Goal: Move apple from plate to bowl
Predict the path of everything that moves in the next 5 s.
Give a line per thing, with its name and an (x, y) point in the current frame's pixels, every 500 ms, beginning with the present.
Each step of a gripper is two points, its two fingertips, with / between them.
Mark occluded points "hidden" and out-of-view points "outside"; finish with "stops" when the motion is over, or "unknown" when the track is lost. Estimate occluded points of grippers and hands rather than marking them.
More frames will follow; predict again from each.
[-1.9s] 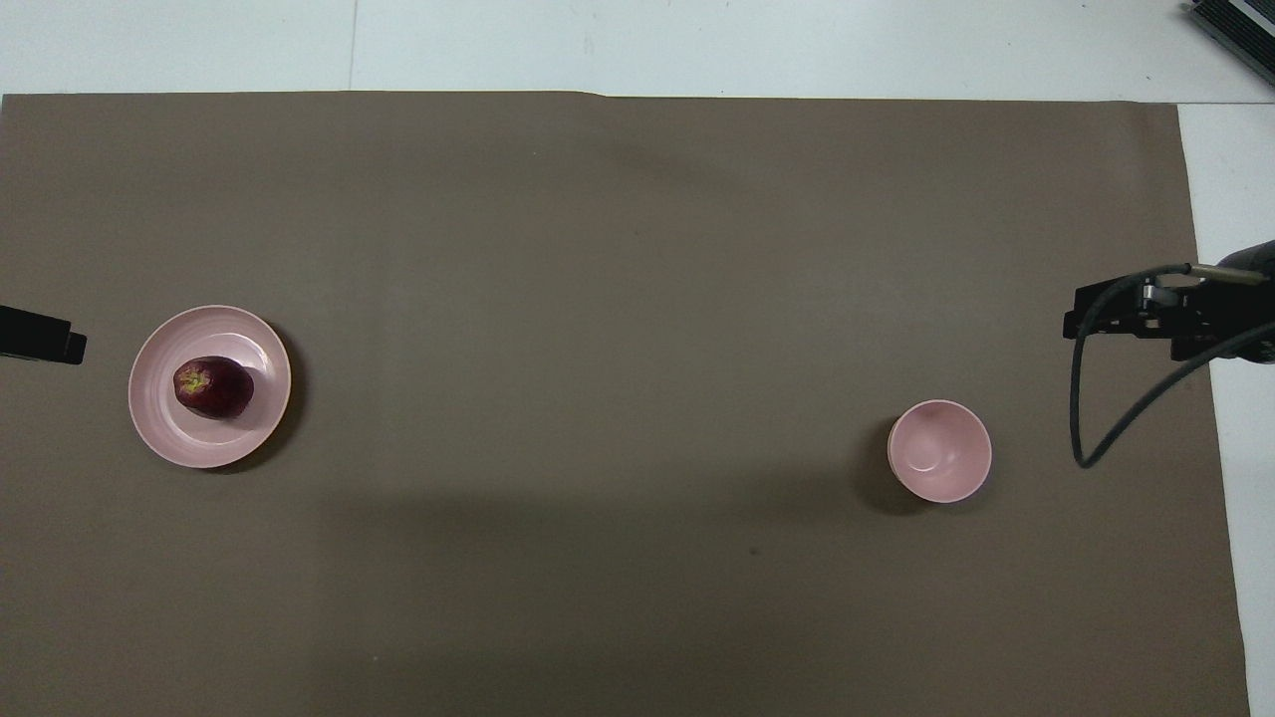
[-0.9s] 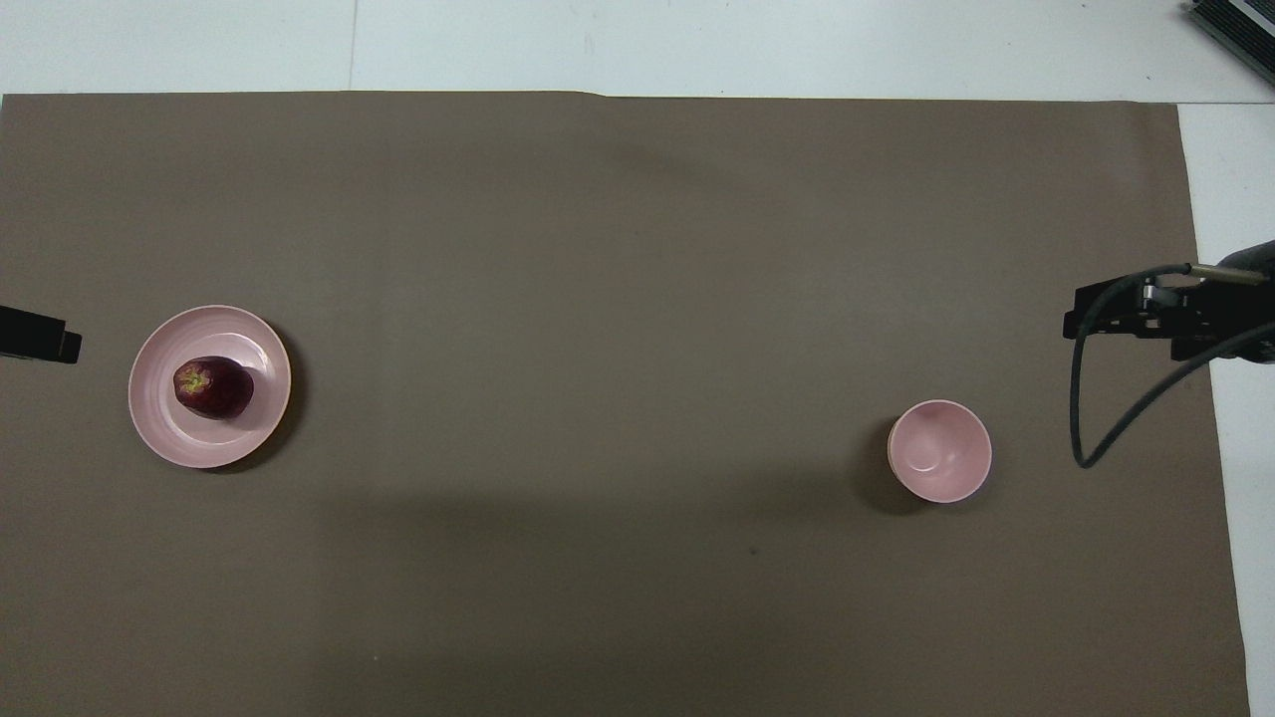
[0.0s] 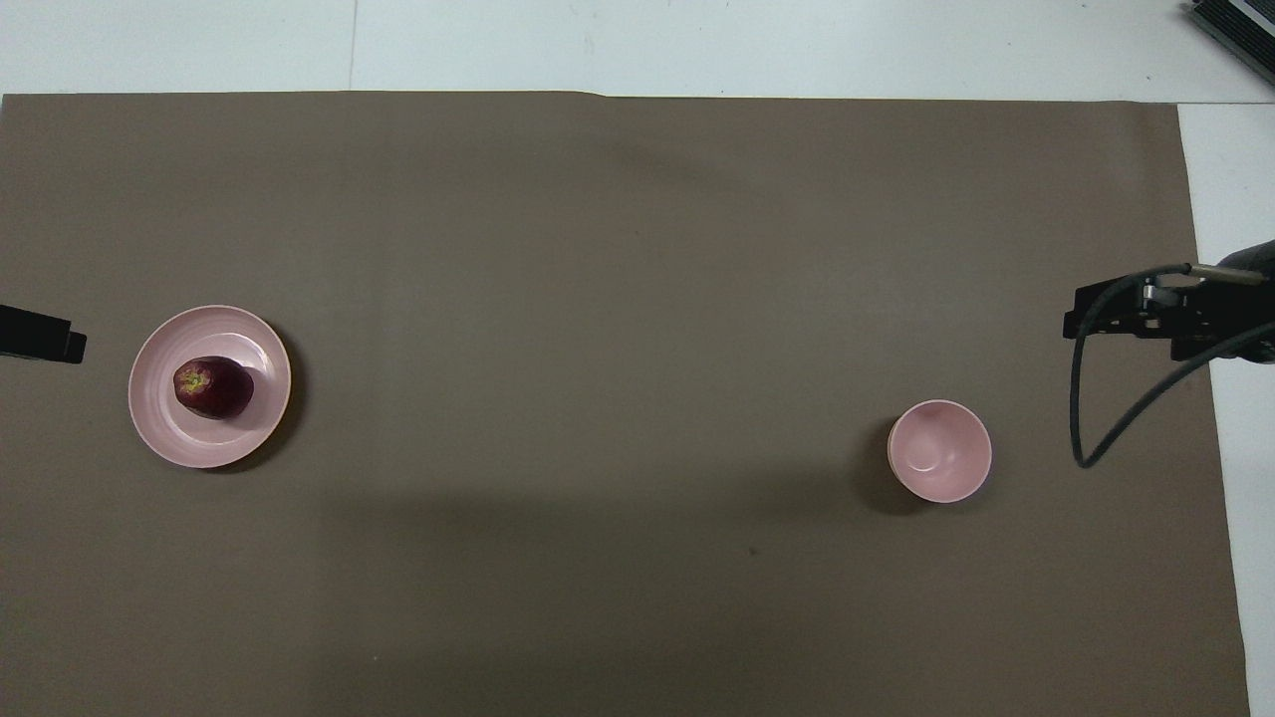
robot's left gripper: (67, 345)/outside (68, 345)/outside (68, 345)/outside (68, 345)/outside (68, 345)/outside (69, 345)/outside (68, 345)/outside (101, 327)/outside (180, 329)/(86, 322) (210, 359)/(128, 356) (233, 375)/(170, 373)

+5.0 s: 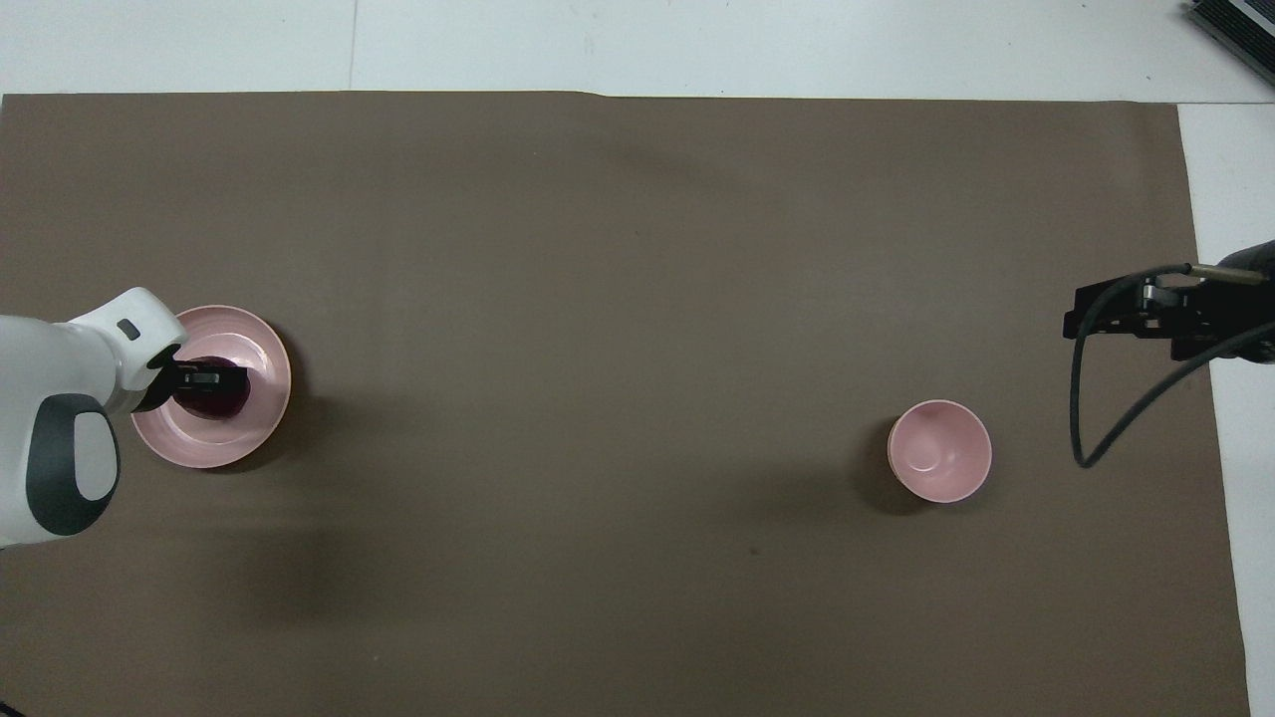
dark red apple: (213, 386) (210, 379) (223, 327) (349, 302) (473, 296) (547, 313) (581, 317) (608, 330) (608, 332) (609, 327) (629, 318)
robot's left gripper: (233, 375)/(171, 373) (226, 369)/(177, 368) (232, 312)/(183, 315) (355, 283)/(313, 292) (494, 271)/(452, 288) (556, 292)/(512, 307) (591, 292)/(546, 309) (621, 307)/(575, 323) (618, 306)/(573, 322) (622, 303)/(562, 327) (608, 304)/(538, 332)
robot's right gripper: (1172, 346)/(1071, 326) (1172, 346)/(1071, 326) (1151, 346)/(1050, 328) (1042, 354)/(951, 333) (861, 363)/(796, 316) (721, 359)/(686, 284) (642, 369)/(619, 287) (608, 371)/(589, 287) (591, 369)/(574, 304) (593, 364)/(577, 303) (604, 360)/(588, 299)

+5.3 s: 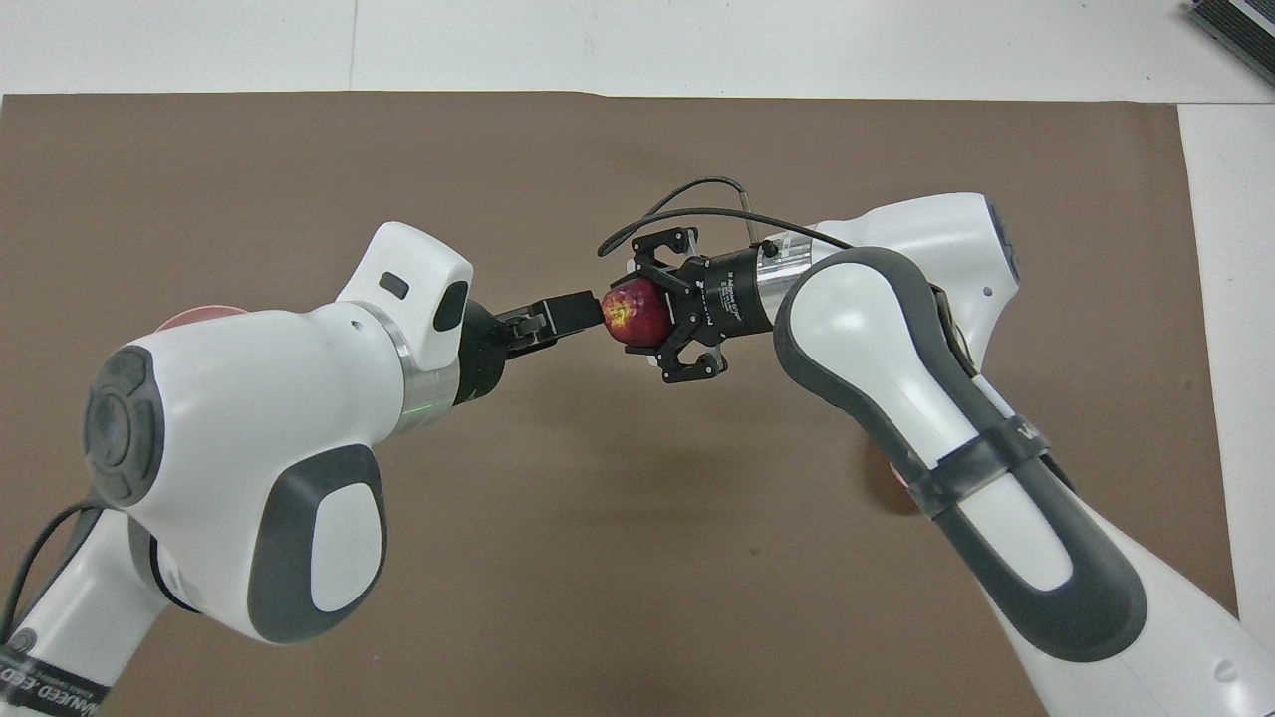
dark red apple: (640, 313) (674, 311) (748, 318) (827, 340) (907, 391) (940, 435) (941, 449) stops
robot's left gripper: (589, 306)/(516, 335) (468, 310)/(386, 322) (360, 278)/(261, 272) (277, 285)/(168, 276) (210, 291)/(94, 287) (157, 290)/(35, 291) (151, 306)/(29, 309) (122, 335)/outside stops
robot's right gripper: (626, 348)/(611, 289) (669, 342)/(647, 289) (760, 323)/(717, 288) (852, 334)/(799, 325) (923, 400)/(869, 398) (965, 435)/(915, 433) (977, 418)/(903, 416) (1017, 378)/(933, 376) (1125, 341)/(1027, 334) (1208, 352)/(1096, 341) (1221, 348)/(1107, 336)

